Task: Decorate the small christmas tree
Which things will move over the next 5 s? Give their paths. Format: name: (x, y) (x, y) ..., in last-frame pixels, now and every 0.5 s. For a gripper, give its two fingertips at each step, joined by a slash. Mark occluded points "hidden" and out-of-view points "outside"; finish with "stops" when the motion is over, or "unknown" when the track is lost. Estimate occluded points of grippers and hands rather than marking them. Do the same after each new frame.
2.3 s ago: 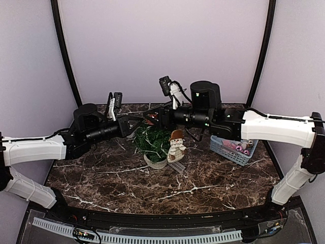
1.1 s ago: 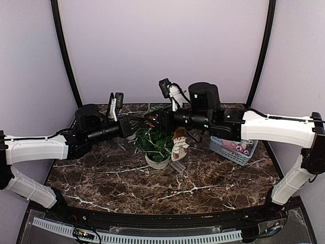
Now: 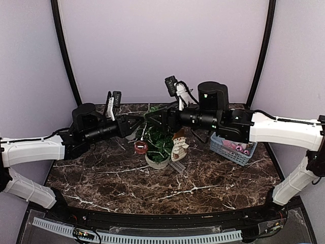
shiny pink bauble: (141, 147) (141, 147) (141, 147) (141, 147) (141, 147) (140, 147) (139, 146) (133, 144) (129, 143) stops
snowman ornament: (179, 145) (179, 145) (179, 145) (179, 145) (179, 145) (179, 145) (178, 146) (172, 151) (168, 154) (165, 155) (163, 156)
robot's left gripper: (140, 119)/(143, 119) (127, 112)/(136, 113) (112, 113)/(124, 113) (106, 146)/(116, 145) (113, 163)/(122, 163) (115, 161)/(123, 162) (115, 160)/(124, 161) (116, 159)/(124, 160) (115, 159)/(124, 160) (114, 158)/(122, 159) (113, 158)/(121, 159)
robot's right gripper: (146, 117)/(159, 110) (148, 113)/(162, 106) (190, 93)/(206, 93) (200, 122)/(208, 126) (180, 140)/(185, 143) (171, 146)/(175, 149) (168, 148)/(172, 150) (167, 152)/(170, 154) (164, 155)/(167, 156) (169, 153)/(172, 155) (171, 150)/(175, 153)

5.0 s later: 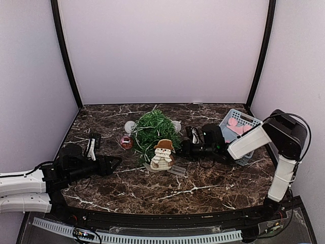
shiny pink bauble: (126, 142) (126, 142) (126, 142) (121, 136) (120, 134) (120, 134) (120, 133) (119, 131) (120, 128) stops
small potted christmas tree: (155, 139) (155, 139) (155, 139) (151, 141) (149, 142) (149, 142) (149, 142) (147, 143) stops
snowman ornament: (162, 156) (162, 156) (162, 156) (148, 159) (142, 159) (142, 159) (140, 159) (133, 159) (126, 158) stops
clear plastic battery box: (177, 170) (176, 171) (176, 172) (172, 173) (169, 174) (169, 174) (169, 175) (168, 175) (165, 176) stops
robot's left gripper: (113, 158)/(121, 159) (112, 158)/(121, 159) (113, 158)/(121, 159) (113, 159)/(121, 160) (113, 159)/(121, 160) (112, 158)/(121, 158) (112, 157)/(120, 158) (111, 157)/(120, 157) (108, 157)/(117, 157) (92, 154)/(105, 153) (78, 122)/(94, 121)
robot's right gripper: (171, 150)/(175, 153) (166, 153)/(169, 155) (163, 159)/(166, 161) (160, 163)/(162, 165) (157, 165)/(160, 167) (166, 160)/(169, 162) (162, 158)/(165, 160) (157, 164)/(159, 166) (156, 166)/(159, 168) (177, 166)/(182, 169) (217, 119)/(228, 124)

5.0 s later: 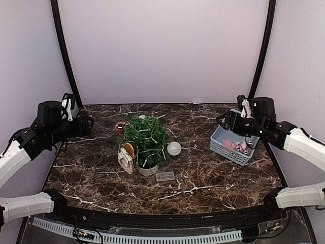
shiny pink bauble: (239, 148) (239, 148) (239, 148) (239, 148) (239, 146) (239, 129) (223, 101) (196, 95) (174, 99) (174, 100) (173, 105)
robot's left gripper: (78, 122)/(94, 121) (77, 110)/(92, 111) (78, 112)/(93, 115) (78, 111)/(94, 114) (78, 110)/(94, 113) (81, 106)/(94, 109) (109, 91)/(118, 97) (144, 99)/(148, 109) (156, 105)/(158, 112) (161, 106)/(162, 109) (161, 106)/(161, 107)
robot's right gripper: (217, 119)/(228, 124) (233, 118)/(244, 121) (238, 137)/(247, 140) (233, 146)/(243, 147) (233, 146)/(241, 148) (237, 119)/(246, 122) (220, 93)/(226, 96) (183, 89)/(181, 91) (172, 93)/(166, 94) (172, 94)/(166, 95) (170, 99)/(166, 99)

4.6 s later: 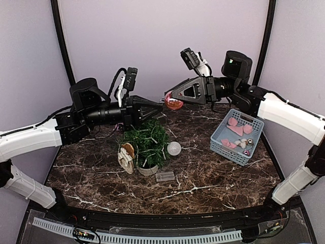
shiny pink bauble: (174, 101) (173, 107) (173, 126) (172, 131) stops
robot's left gripper: (162, 107)/(162, 108) (158, 107)/(158, 107) (156, 132)/(156, 133) (151, 132)/(153, 137) (155, 138)/(158, 142) (157, 137)/(159, 140) (158, 133)/(160, 137) (160, 134)/(160, 134) (155, 136)/(155, 136) (153, 137)/(155, 141) (157, 136)/(159, 140)
robot's right gripper: (172, 96)/(166, 96) (170, 103)/(167, 104) (169, 128)/(167, 129) (169, 125)/(166, 127) (169, 126)/(166, 127) stops

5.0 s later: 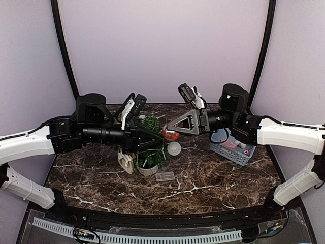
shiny pink bauble: (171, 133) (171, 133) (171, 133) (171, 134) (172, 138) (172, 146) (169, 143) (165, 136) (162, 129) (160, 122) (156, 120)
robot's left gripper: (157, 136)/(159, 140) (158, 136)/(159, 139) (158, 135)/(160, 138) (159, 136)/(159, 137) (159, 138)/(159, 139) (158, 154)/(159, 154) (155, 150)/(156, 151) (149, 143)/(151, 144) (137, 125)/(144, 132) (129, 116)/(138, 121) (133, 117)/(142, 122)
robot's right gripper: (168, 128)/(165, 129) (168, 128)/(165, 129) (168, 128)/(165, 129) (168, 128)/(165, 130) (168, 133)/(166, 135) (169, 142)/(168, 144) (165, 140)/(164, 142) (160, 132)/(160, 134) (158, 123)/(158, 124) (157, 112)/(158, 114) (151, 116)/(153, 117)

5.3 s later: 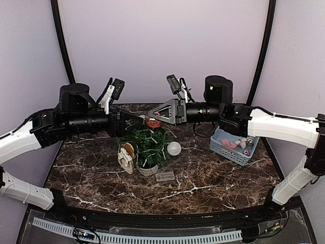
shiny pink bauble: (153, 119) (154, 119) (155, 118) (155, 118) (156, 120) (158, 125) stops
robot's left gripper: (133, 115)/(142, 120) (138, 119)/(146, 123) (140, 119)/(147, 123) (139, 119)/(146, 122) (139, 120)/(145, 123) (139, 121)/(146, 124) (140, 122)/(146, 125) (130, 115)/(137, 118) (141, 119)/(146, 121) (145, 121)/(148, 122) (144, 121)/(147, 122)
robot's right gripper: (149, 114)/(152, 116) (150, 113)/(153, 115) (150, 112)/(154, 114) (151, 112)/(155, 114) (150, 114)/(154, 116) (152, 118)/(156, 122) stops

